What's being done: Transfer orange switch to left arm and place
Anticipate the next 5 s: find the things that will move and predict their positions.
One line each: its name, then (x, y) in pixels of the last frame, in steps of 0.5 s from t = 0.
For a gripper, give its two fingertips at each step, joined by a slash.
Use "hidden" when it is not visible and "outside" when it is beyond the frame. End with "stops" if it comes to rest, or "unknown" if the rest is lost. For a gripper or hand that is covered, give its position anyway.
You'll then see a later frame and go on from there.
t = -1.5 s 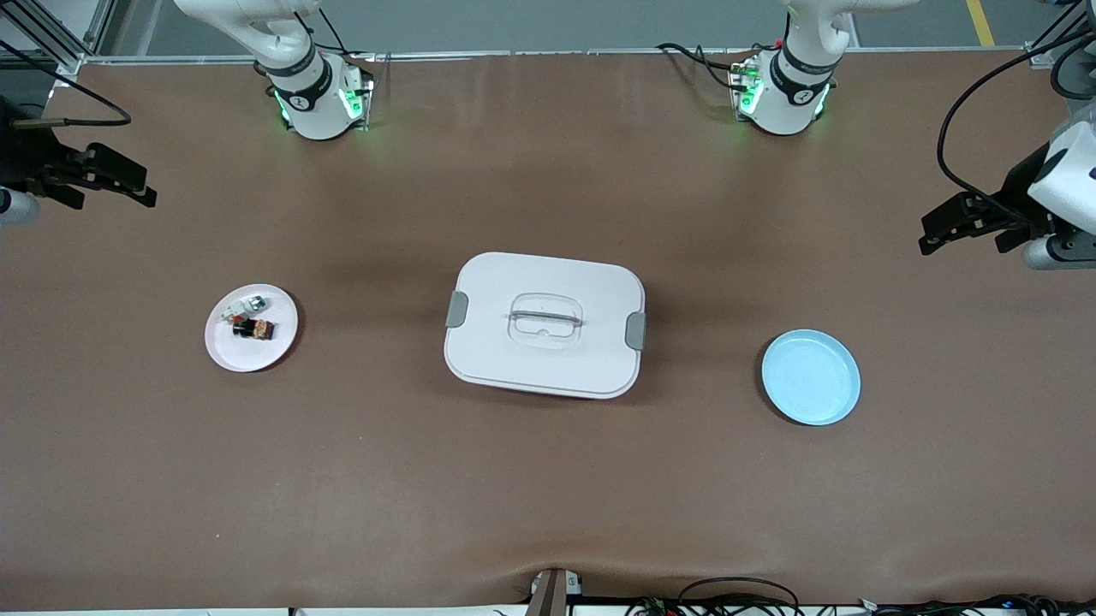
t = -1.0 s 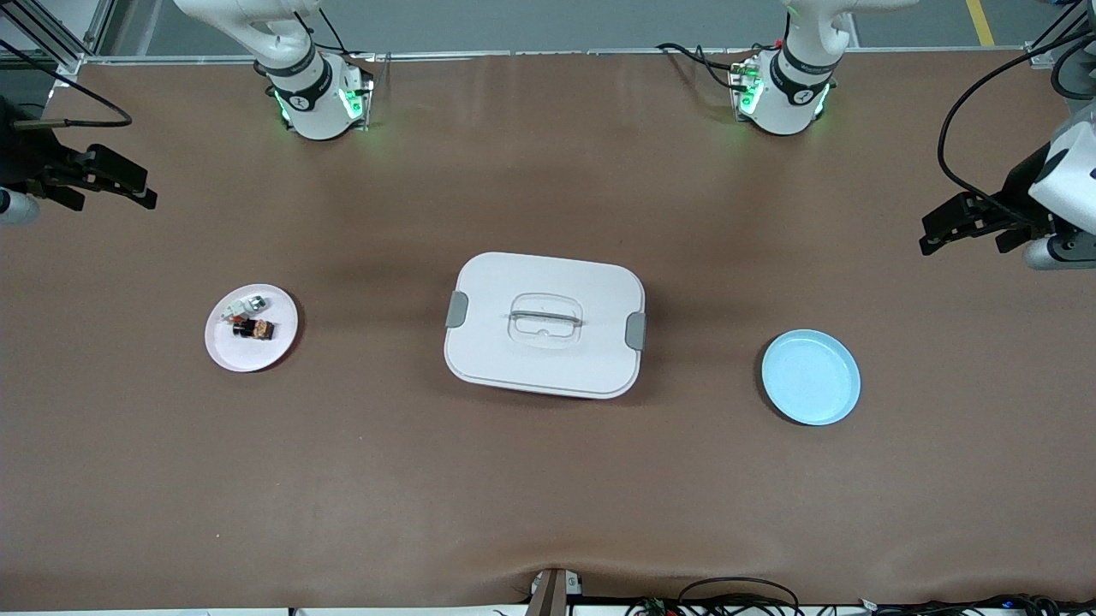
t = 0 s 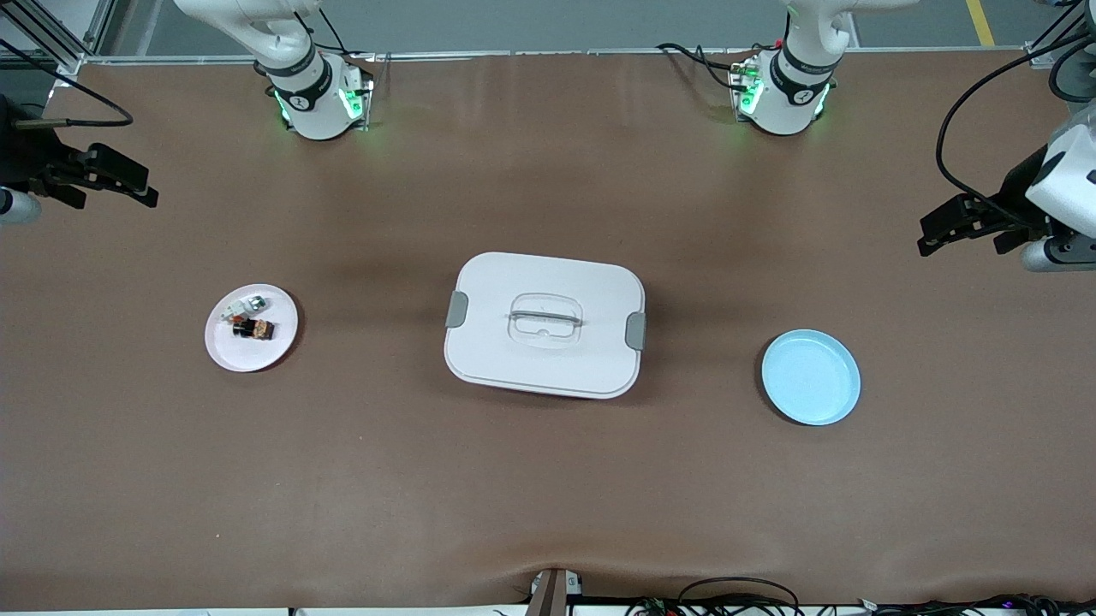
robot's right gripper: (88, 202)/(154, 201) (94, 194)/(159, 192) (121, 214)/(181, 214) (140, 238)/(195, 241) (131, 272)/(181, 278) (158, 311)/(208, 311) (188, 327)/(236, 325) (210, 329)/(255, 328) (223, 333)/(266, 332) stops

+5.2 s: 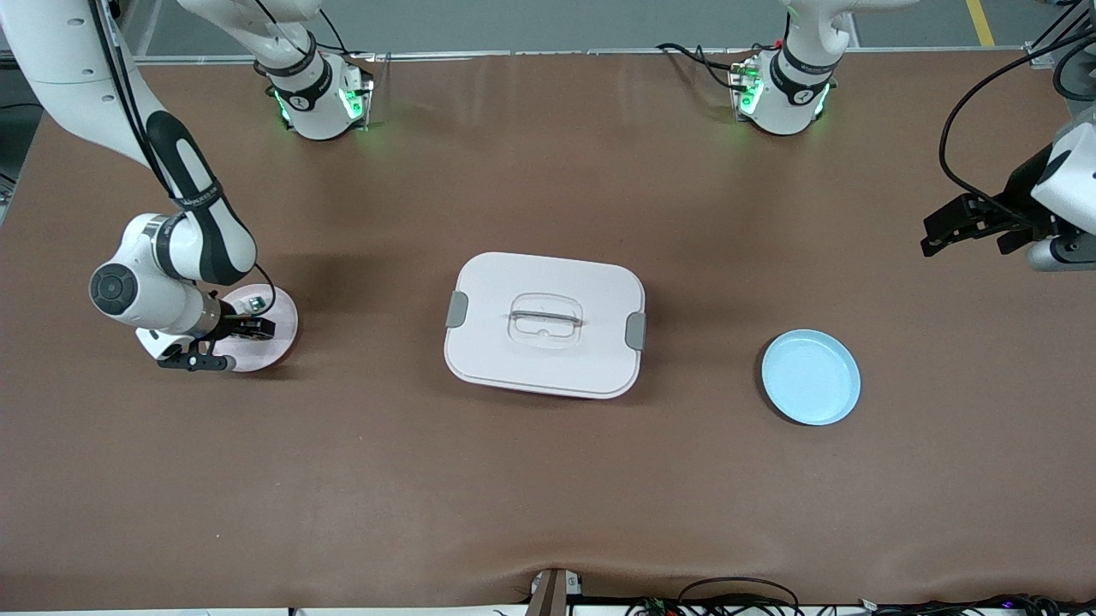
orange and black switch: (254, 329) (256, 326) (287, 327) (342, 330) (393, 331) (449, 323) (485, 316) (528, 307) (551, 303) (559, 301) (562, 299)
robot's left gripper: (927, 250)/(997, 248) (927, 250)/(997, 248) (910, 245)/(975, 247) (826, 231)/(870, 249) (688, 258)/(730, 280) (596, 244)/(641, 269) (536, 253)/(583, 274) (528, 282)/(574, 299) (526, 285)/(572, 303) (530, 288)/(568, 307) (535, 295)/(572, 316)
robot's right gripper: (235, 331)/(268, 333) (236, 325)/(267, 328) (255, 313)/(281, 325) (332, 316)/(354, 340) (392, 317)/(406, 351) (451, 301)/(459, 340) (491, 293)/(493, 337) (535, 279)/(533, 324) (560, 273)/(558, 317) stops

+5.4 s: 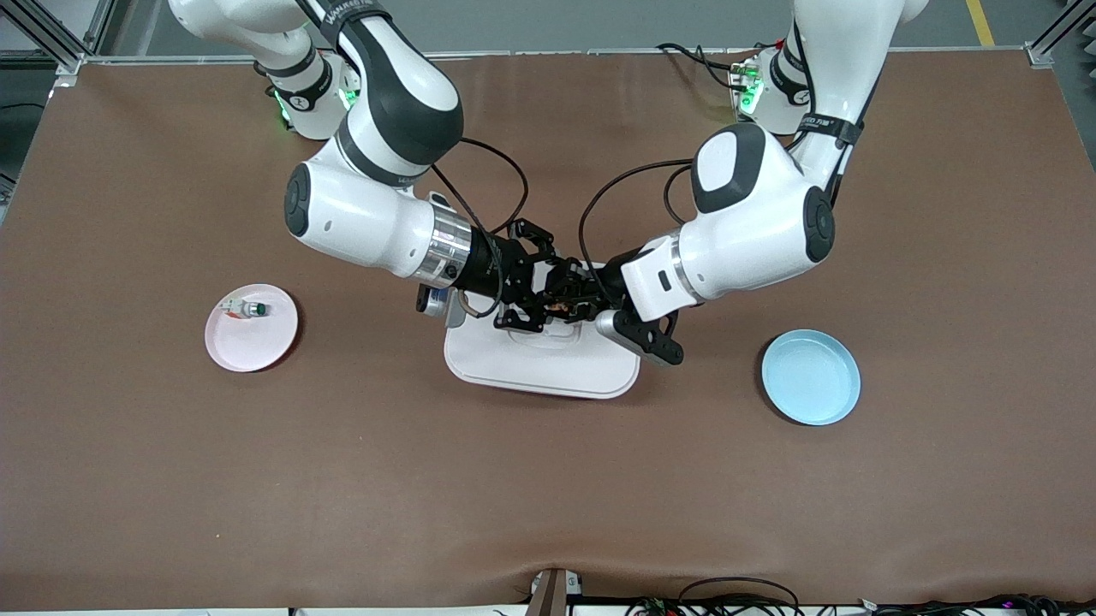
orange and black switch: (563, 296) (564, 296) (570, 295) (584, 288) (620, 266) (690, 226) (772, 190) (819, 179) (879, 201) (897, 262) (873, 305)
robot's left gripper: (537, 300)/(564, 315) (539, 304)/(557, 314) (547, 309)/(562, 319) (554, 307)/(569, 317) (596, 287)/(611, 299) (663, 255)/(680, 266) (761, 217)/(781, 223) (812, 214)/(832, 209) (877, 236)/(892, 225) (912, 291)/(919, 272) (891, 339)/(891, 320)
robot's right gripper: (571, 270)/(566, 316) (573, 272)/(567, 318) (571, 264)/(565, 321) (549, 278)/(540, 338) (494, 288)/(494, 348) (414, 292)/(432, 344) (340, 288)/(385, 312) (251, 295)/(304, 299) (197, 286)/(249, 283) (125, 271)/(186, 270) (102, 266)/(167, 266)

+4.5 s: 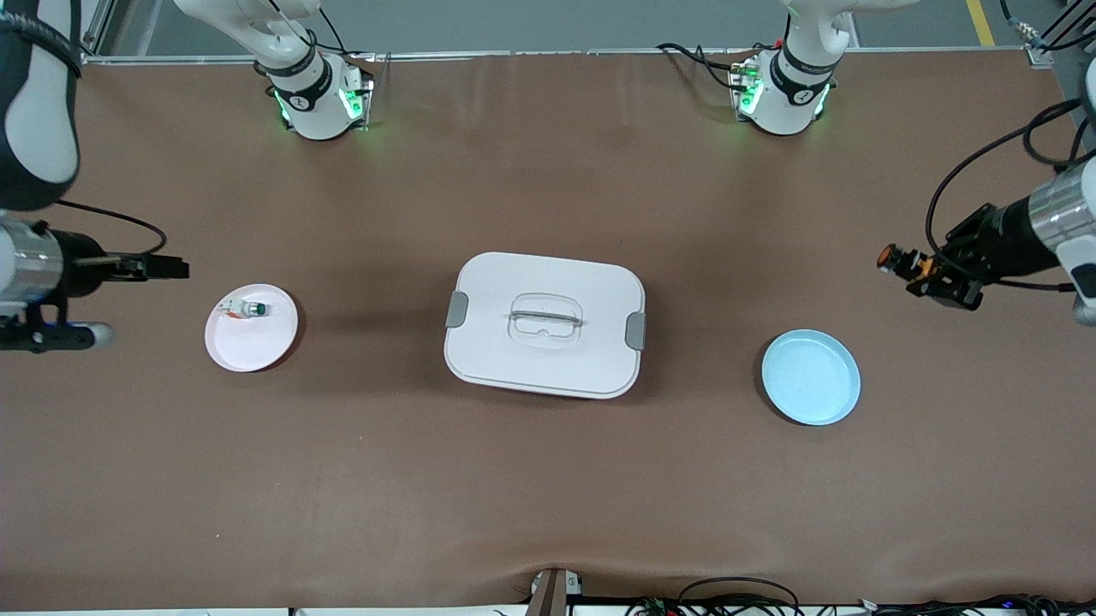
orange and black switch: (897, 262) (873, 305) (849, 348) (833, 361) (820, 367) stops
robot's left gripper: (912, 291)/(919, 272) (891, 339)/(891, 320) (862, 367)/(861, 350) (841, 374)/(839, 358) (829, 380)/(828, 364) (823, 380)/(822, 364) (822, 380)/(821, 364) (825, 380)/(824, 362) (828, 396)/(830, 353) (832, 399)/(850, 361) (826, 391)/(868, 375)
robot's right gripper: (125, 271)/(186, 270) (102, 266)/(167, 266) (113, 263)/(180, 260) (110, 257)/(177, 253) (107, 253)/(172, 251) (111, 252)/(176, 250) (119, 247)/(185, 243) (112, 239)/(180, 234) (111, 239)/(179, 235) (101, 233)/(171, 228) (104, 219)/(173, 217)

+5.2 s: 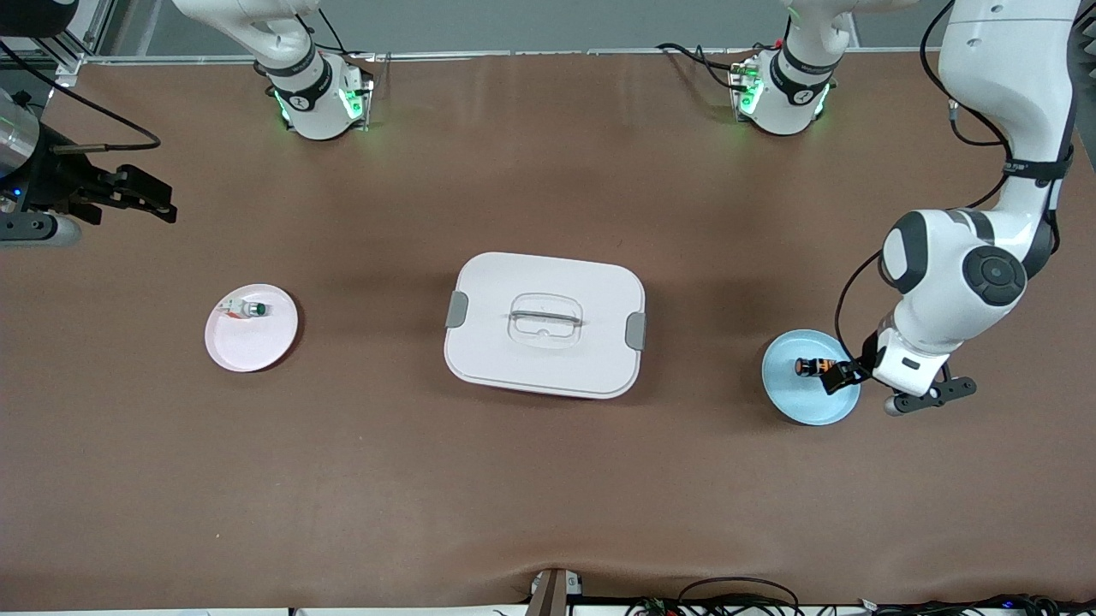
robot's left gripper: (829, 390)/(874, 377) (844, 365)/(898, 363) (868, 345)/(925, 343) (899, 327)/(962, 325) (919, 297)/(988, 295) (929, 263)/(1001, 261) (944, 226)/(1017, 223) (931, 212)/(1005, 209) (925, 186)/(997, 183) (917, 209)/(987, 206) (922, 229)/(994, 227)
robot's right gripper: (104, 218)/(172, 216) (101, 209)/(170, 207) (101, 205)/(170, 203) (119, 205)/(188, 201) (100, 186)/(171, 183) (95, 191)/(167, 187) (101, 199)/(171, 194) stops

